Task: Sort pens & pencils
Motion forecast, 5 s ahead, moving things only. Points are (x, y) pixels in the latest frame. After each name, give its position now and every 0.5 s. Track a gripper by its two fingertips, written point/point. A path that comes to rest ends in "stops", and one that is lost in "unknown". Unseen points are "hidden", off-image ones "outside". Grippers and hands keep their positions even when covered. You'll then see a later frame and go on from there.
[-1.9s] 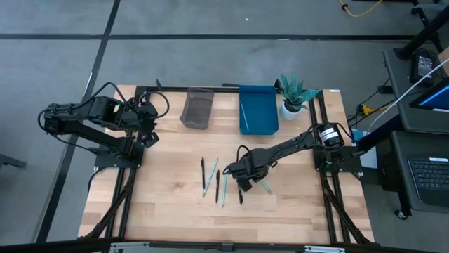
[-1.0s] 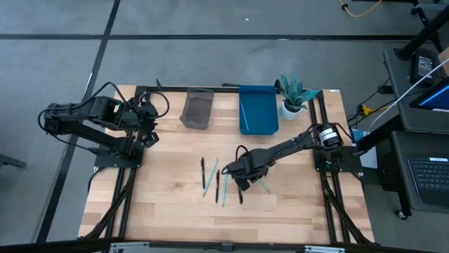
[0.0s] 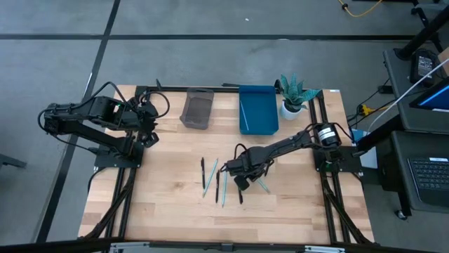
light blue pencil: (256, 177) (255, 174) (254, 173) hidden (263, 115) (261, 106) (259, 104) (257, 103) (256, 103) (251, 107) (245, 112)
robot's right gripper: (255, 178)/(256, 177) (253, 175)/(254, 174) (253, 165)/(254, 164) (253, 137)/(254, 136) (259, 115)/(260, 114) (258, 104)/(259, 103) (257, 101)/(258, 100) (256, 104)/(257, 103) (254, 102)/(255, 101) (253, 104)/(258, 100) (237, 118)/(243, 112)

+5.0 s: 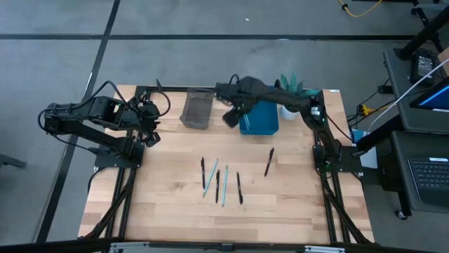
robot's right gripper: (237, 118)/(243, 112) (223, 168)/(229, 162) (219, 175)/(226, 172) (219, 177)/(227, 175) (222, 176)/(230, 175) (223, 179)/(231, 178) (224, 179)/(230, 178) (223, 179)/(229, 178) (223, 182)/(229, 181) stops

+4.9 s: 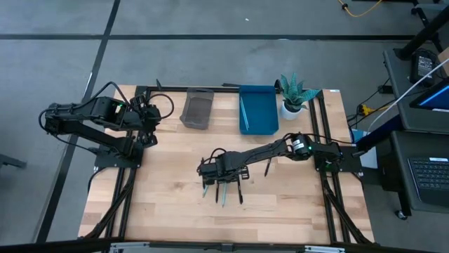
light blue pencil: (225, 186) (227, 187) (228, 187) (230, 185) (234, 174) (235, 157) (237, 140) (241, 122) (248, 103) (255, 101) (258, 104)
robot's right gripper: (225, 183)/(228, 183) (226, 183)/(227, 183) (226, 181)/(227, 181) (227, 180)/(228, 180) (232, 168)/(233, 168) (231, 155)/(232, 155) (231, 136)/(233, 135) (237, 114)/(239, 113) (246, 97)/(247, 96) (253, 94)/(254, 94) (263, 107)/(265, 106)

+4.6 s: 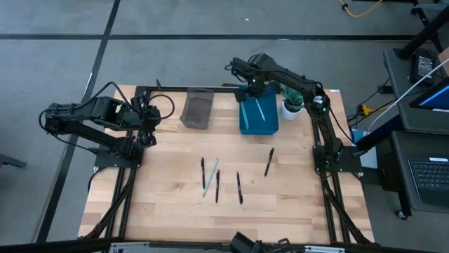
light blue pencil: (257, 101) (258, 104) (259, 107) (261, 112) (265, 115) stops
robot's left gripper: (157, 120)/(158, 123) (158, 120)/(159, 123) (158, 120)/(159, 123) (158, 120)/(159, 123) (158, 120)/(159, 123) (158, 120)/(159, 124) (159, 128)/(160, 131) (165, 148)/(165, 151) stops
robot's right gripper: (255, 99)/(256, 99) (262, 106)/(264, 106) (256, 104)/(258, 103) (255, 104)/(261, 102) (243, 103)/(247, 101) (224, 155)/(228, 152) (205, 164)/(209, 162) (211, 159)/(216, 158) (209, 169)/(213, 169) stops

